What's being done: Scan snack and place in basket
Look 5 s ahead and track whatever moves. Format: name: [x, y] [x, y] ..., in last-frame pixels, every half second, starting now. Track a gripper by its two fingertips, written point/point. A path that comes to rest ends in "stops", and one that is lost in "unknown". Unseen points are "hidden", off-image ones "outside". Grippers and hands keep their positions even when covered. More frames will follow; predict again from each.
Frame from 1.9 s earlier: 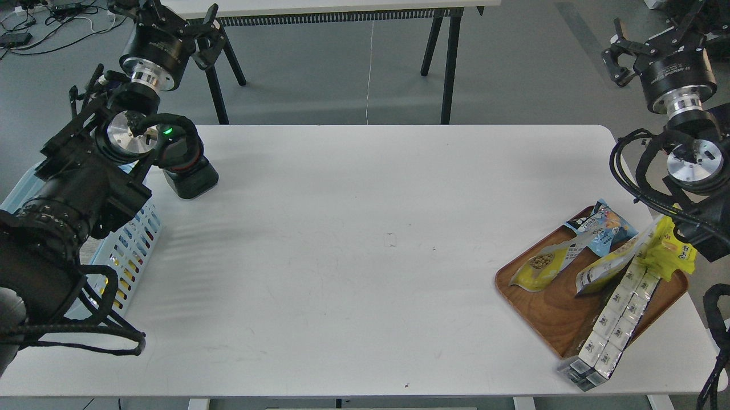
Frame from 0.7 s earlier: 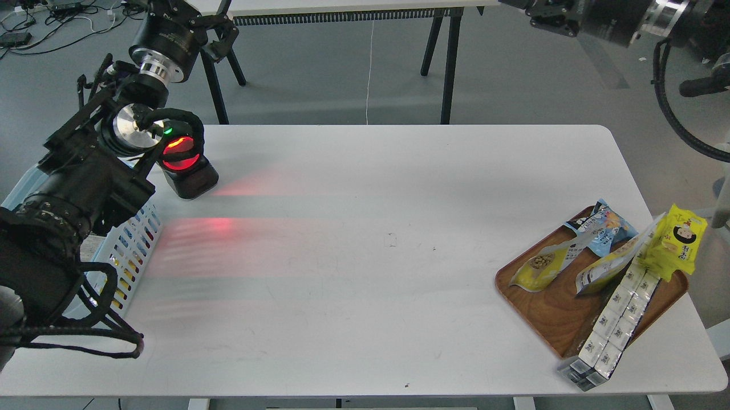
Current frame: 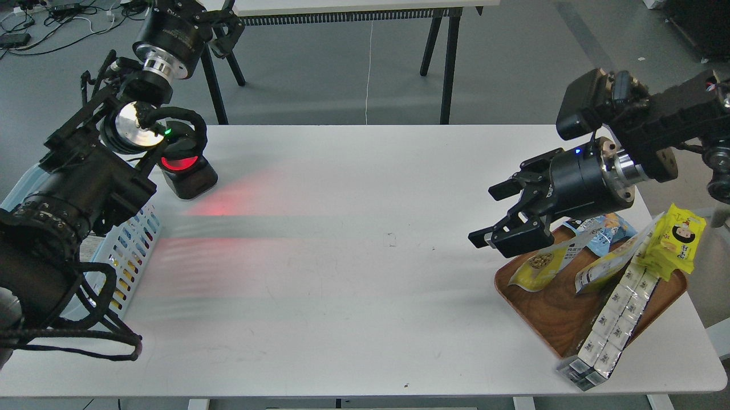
yellow and white snack pouch: [551, 261] [551, 261] [551, 261] [548, 259] [531, 215] [463, 185] [400, 188] [357, 206] [341, 224] [345, 230] [363, 232]
robot's right gripper: [473, 222]/[493, 181] [534, 269]/[533, 217] [568, 258]/[571, 221] [562, 242]/[562, 238] [554, 210]/[554, 210] [490, 162]/[490, 161] [411, 165]/[411, 165] [374, 187]/[374, 187] [356, 205]/[356, 204] [358, 211]/[358, 209] [357, 216]/[358, 198]

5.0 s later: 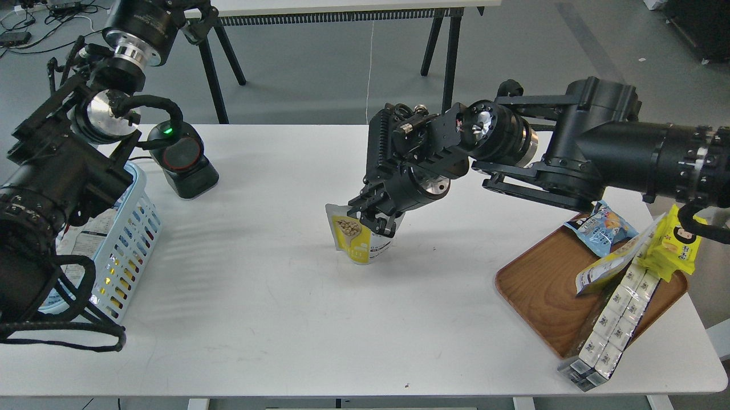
yellow and white snack pouch: [365, 232] [365, 232] [365, 232] [365, 232] [365, 232] [365, 232] [365, 232] [366, 232] [366, 226] [365, 215] [267, 167]
robot's left gripper: outside outside outside outside [349, 52]/[311, 46] [372, 178]/[350, 131] [376, 212]/[363, 172] [385, 210]/[377, 189] [381, 201]/[380, 198] [379, 182]/[379, 182] [282, 130]/[282, 130]
robot's right gripper: [357, 219]/[359, 192] [367, 148]/[385, 97] [395, 25]/[426, 22] outside outside [636, 26]/[582, 60] [626, 32]/[573, 65] [622, 31]/[570, 65] [620, 36]/[568, 69] [629, 30]/[575, 64] [640, 24]/[585, 58]

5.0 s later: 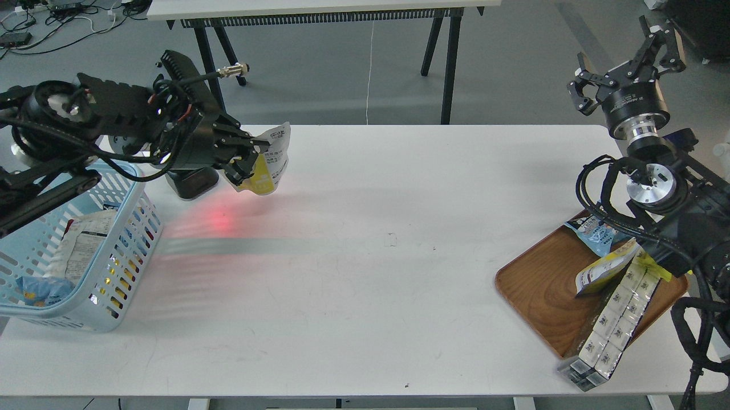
yellow and white snack pouch: [258, 163] [228, 174] [231, 174] [245, 175] [250, 159] [222, 145] [134, 172] [50, 200] [57, 220] [97, 221] [98, 221]
robot's left gripper: [271, 130]/[271, 130] [235, 140]/[235, 140] [234, 135]/[234, 135] [251, 139]/[251, 139] [249, 133]/[249, 133] [234, 69]/[234, 69] [87, 50]/[87, 50] [24, 144]/[24, 144] [32, 172]/[28, 170] [83, 144]/[42, 128] outside
robot's right gripper: [640, 23]/[585, 57] [638, 23]/[583, 58] [635, 22]/[580, 56] [643, 19]/[587, 53] [645, 18]/[589, 52] [645, 14]/[588, 48] [640, 10]/[583, 45] [639, 8]/[582, 43] [639, 9]/[582, 44] [638, 10]/[581, 45] outside/[590, 24]

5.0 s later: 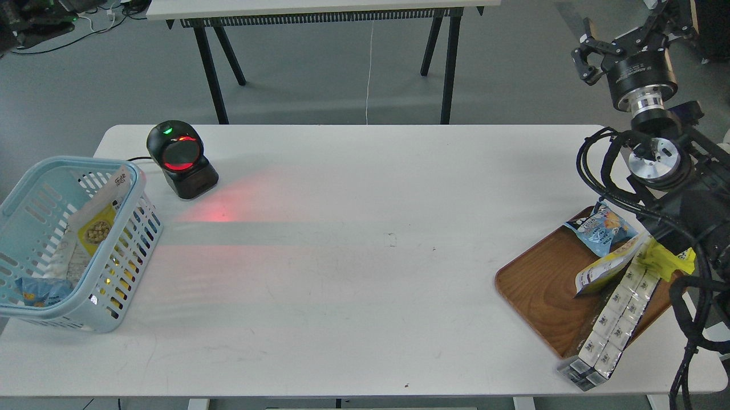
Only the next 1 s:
robot's left gripper: outside outside outside/[160, 10]
robot's right gripper: outside/[591, 23] outside outside/[585, 16]

